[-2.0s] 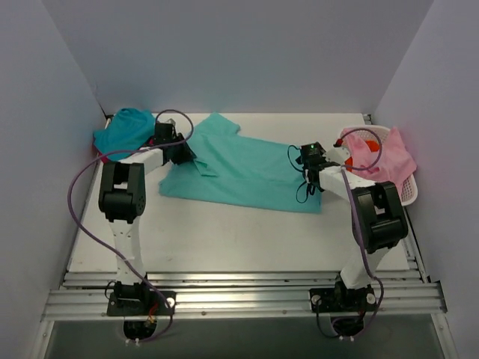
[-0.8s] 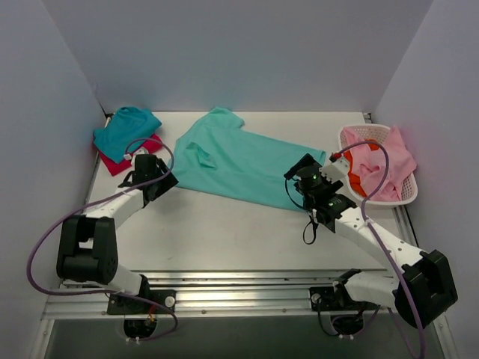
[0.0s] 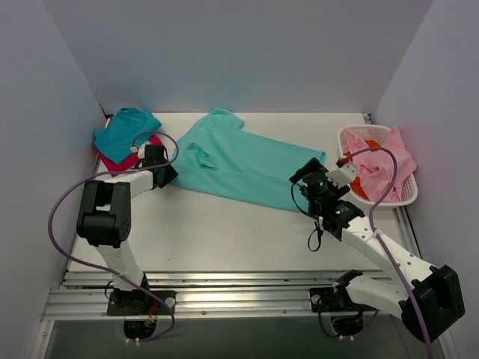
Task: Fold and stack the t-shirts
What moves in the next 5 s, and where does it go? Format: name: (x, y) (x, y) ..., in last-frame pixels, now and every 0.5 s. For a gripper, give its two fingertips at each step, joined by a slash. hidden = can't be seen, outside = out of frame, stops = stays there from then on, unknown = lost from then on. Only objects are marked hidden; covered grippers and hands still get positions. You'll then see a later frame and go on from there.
turquoise t-shirt: (237, 166) (238, 167) (232, 178) (229, 182) stops
robot's left gripper: (168, 180)/(175, 174) (172, 181)/(172, 181) (163, 199)/(173, 192) (155, 197)/(174, 184) (170, 132)/(187, 124) (165, 130)/(180, 122) (182, 137)/(196, 130) (193, 137)/(193, 137) (186, 137)/(186, 137) stops
robot's right gripper: (299, 171)/(318, 188) (304, 171)/(322, 188) (308, 173)/(326, 191) (306, 170)/(325, 187) (285, 156)/(303, 169) (277, 163)/(295, 175) (281, 166)/(298, 178) (287, 163)/(304, 176) (290, 133)/(307, 145) (295, 133)/(310, 146) (279, 134)/(292, 143)

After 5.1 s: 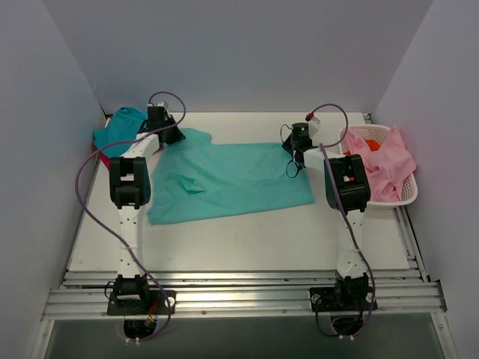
turquoise t-shirt: (226, 179) (227, 179) (229, 177) (232, 180) (233, 189) (232, 193) (232, 193) (232, 193) (235, 188) (228, 186) (222, 187)
robot's left gripper: (184, 136)/(184, 136) (184, 138)/(184, 138) (180, 130)/(180, 130) (177, 139)/(177, 139) (177, 167)/(177, 167) (154, 197)/(177, 188) (158, 207)/(180, 196) (170, 210)/(181, 204) (180, 197)/(180, 197) (177, 167)/(177, 167) (193, 140)/(193, 140)
robot's right gripper: (285, 142)/(286, 142) (287, 143)/(287, 143) (290, 141)/(290, 141) (296, 138)/(296, 138) (299, 157)/(302, 159) (291, 166)/(312, 178) (287, 163)/(309, 173) (289, 170)/(310, 180) (295, 170)/(303, 174) (299, 182)/(299, 182) (278, 196)/(278, 196)

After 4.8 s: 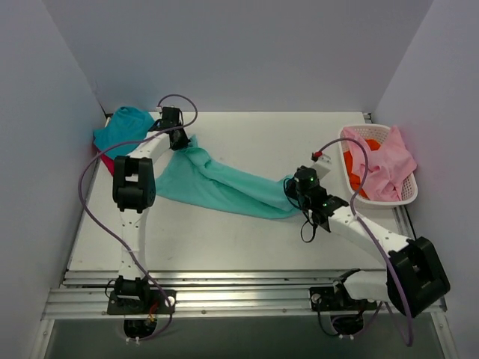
turquoise t-shirt: (221, 185) (225, 189) (227, 192) (228, 192) (228, 192) (228, 190) (233, 178) (235, 174) stops
robot's left gripper: (186, 145)/(186, 145) (204, 135)/(204, 135) (178, 147)/(181, 146) (170, 186)/(189, 180) (171, 186)/(182, 182) (178, 176)/(178, 176) (192, 143)/(192, 143) (206, 130)/(208, 130) (205, 113)/(221, 110) (175, 141)/(196, 136) (177, 175)/(198, 169)
robot's right gripper: (288, 183)/(288, 183) (283, 205)/(283, 205) (283, 208)/(283, 208) (283, 208)/(283, 208) (283, 211)/(283, 211) (284, 210)/(284, 210) (278, 216)/(279, 216) (242, 222)/(265, 226) (245, 226)/(268, 230) (232, 203)/(257, 206) (213, 226)/(235, 224)

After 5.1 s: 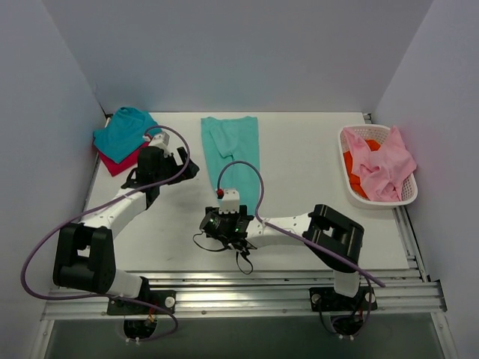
turquoise t-shirt: (235, 174) (233, 174) (234, 175) (236, 176) (239, 178) (240, 179) (240, 179) (240, 179) (238, 184) (235, 190) (230, 192)
robot's left gripper: (178, 173)/(198, 167) (179, 174)/(199, 168) (177, 175)/(197, 169) (192, 177)/(212, 173) (228, 213)/(251, 217) (212, 224)/(237, 227) (224, 239)/(245, 241) (234, 235)/(247, 236) (243, 235)/(243, 235) (221, 244)/(221, 244) (211, 250)/(211, 250)
robot's right gripper: (213, 226)/(231, 225) (222, 224)/(222, 224) (227, 222)/(227, 222) (261, 196)/(261, 196) (274, 204)/(274, 204) (282, 201)/(282, 201) (280, 201)/(280, 201) (282, 201)/(282, 201) (283, 202)/(283, 202) (260, 215)/(260, 215) (252, 223)/(252, 223)

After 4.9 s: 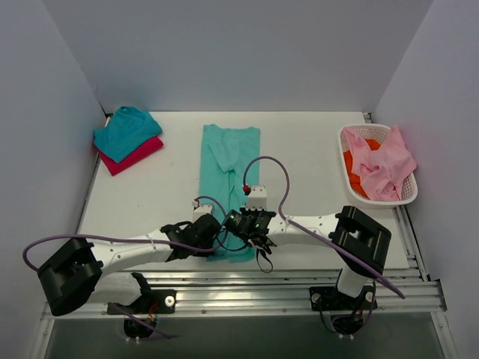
robot's left gripper: (211, 250)/(211, 250) (210, 246)/(227, 246) (186, 241)/(209, 240) (187, 243)/(210, 242) (196, 245)/(216, 243) (204, 243)/(221, 241) (209, 241)/(220, 239) (207, 247)/(217, 246) (212, 249)/(222, 248) (220, 248)/(220, 248) (212, 248)/(212, 248)
robot's right gripper: (251, 223)/(251, 223) (226, 225)/(226, 225) (208, 230)/(224, 229) (214, 244)/(235, 242) (239, 251)/(255, 251) (237, 249)/(246, 250) (248, 247)/(248, 247) (248, 247)/(248, 247) (251, 246)/(251, 246) (253, 245)/(253, 245) (257, 245)/(257, 245)

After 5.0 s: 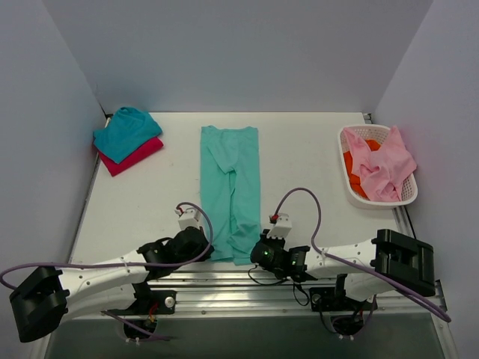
turquoise t-shirt: (231, 194) (228, 196) (228, 189) (227, 181) (226, 173) (226, 170) (226, 170) (226, 170) (233, 169) (237, 167) (239, 165)
robot's left gripper: (213, 248)/(213, 248) (209, 249)/(209, 249) (216, 234)/(216, 234) (207, 214)/(207, 214) (200, 183)/(211, 179) (195, 142)/(211, 132) (185, 174)/(202, 165) (185, 178)/(202, 169) stops
robot's right gripper: (256, 245)/(256, 245) (256, 242)/(256, 242) (238, 231)/(238, 231) (240, 212)/(240, 212) (237, 179)/(238, 179) (247, 138)/(271, 146) (234, 168)/(257, 173) (226, 172)/(242, 174) (240, 173)/(240, 173) (254, 162)/(254, 162) (250, 167)/(270, 173)

